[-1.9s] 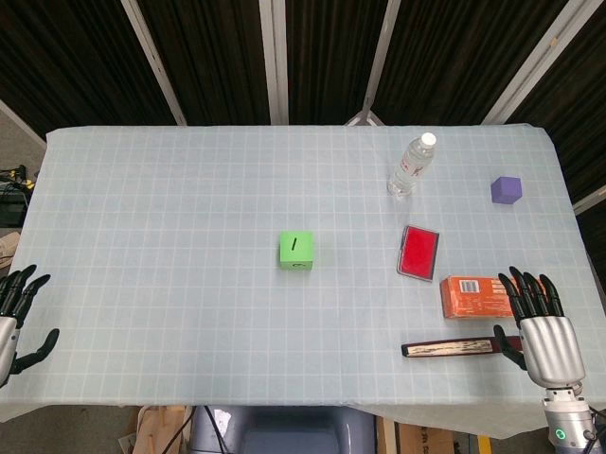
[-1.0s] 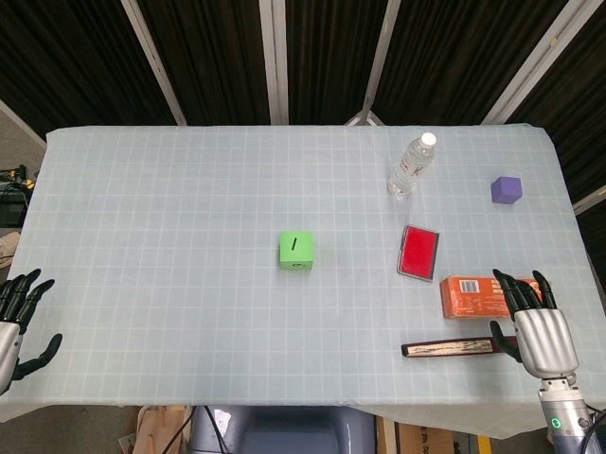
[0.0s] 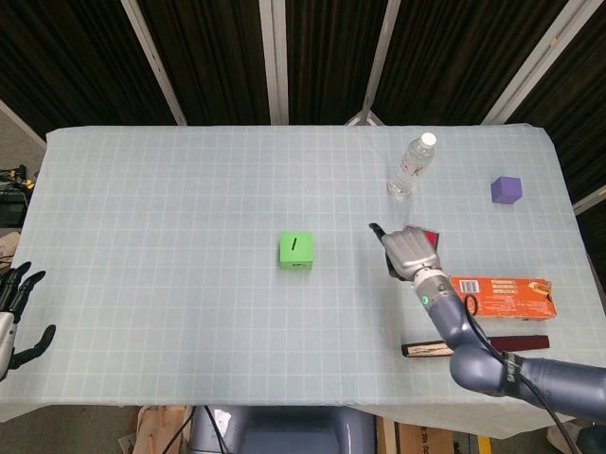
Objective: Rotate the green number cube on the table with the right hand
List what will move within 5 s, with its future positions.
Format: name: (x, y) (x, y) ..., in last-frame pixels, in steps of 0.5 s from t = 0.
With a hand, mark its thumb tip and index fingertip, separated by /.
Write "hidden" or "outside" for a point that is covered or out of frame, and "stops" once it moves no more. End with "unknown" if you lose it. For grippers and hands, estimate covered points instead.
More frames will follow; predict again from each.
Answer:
green number cube: (296, 251) (296, 251) (296, 251) (296, 252) (295, 257) (294, 263) (294, 268) (293, 273) (288, 280) (283, 287) (277, 291)
left hand: (52, 326)/(44, 272) (52, 324)/(43, 270) (48, 321)/(38, 268) (46, 320)/(36, 266) (44, 319)/(34, 265) (44, 320)/(34, 267) stops
right hand: (388, 260)/(370, 225) (338, 257)/(322, 222) (327, 254)/(314, 221) (318, 257)/(306, 227) (315, 263)/(302, 236) (316, 270)/(305, 244) (322, 278)/(308, 252) (326, 288)/(310, 263) (327, 302)/(308, 277) (325, 316)/(302, 294) (317, 331)/(291, 311)

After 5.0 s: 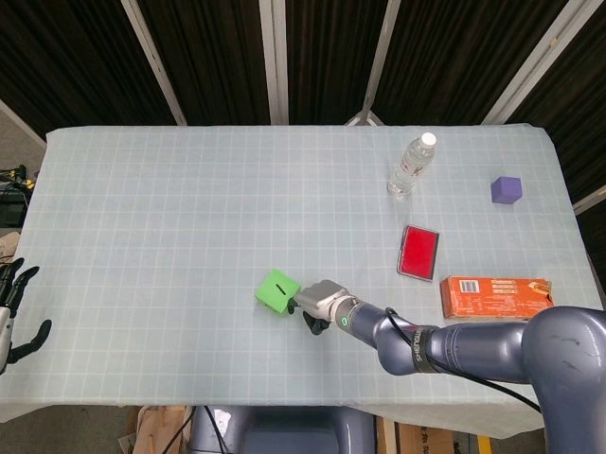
green number cube: (277, 291) (277, 291) (279, 291) (279, 291) (279, 291) (276, 291) (271, 293) (267, 293) (262, 290) stops
right hand: (317, 331)/(291, 311) (306, 340)/(278, 321) (307, 342)/(279, 323) (318, 342)/(287, 320) (323, 339)/(292, 314) (317, 336)/(285, 309) (307, 339)/(275, 314) (297, 343)/(264, 316) (285, 341)/(251, 312) (283, 341)/(249, 311) (323, 344)/(284, 307)

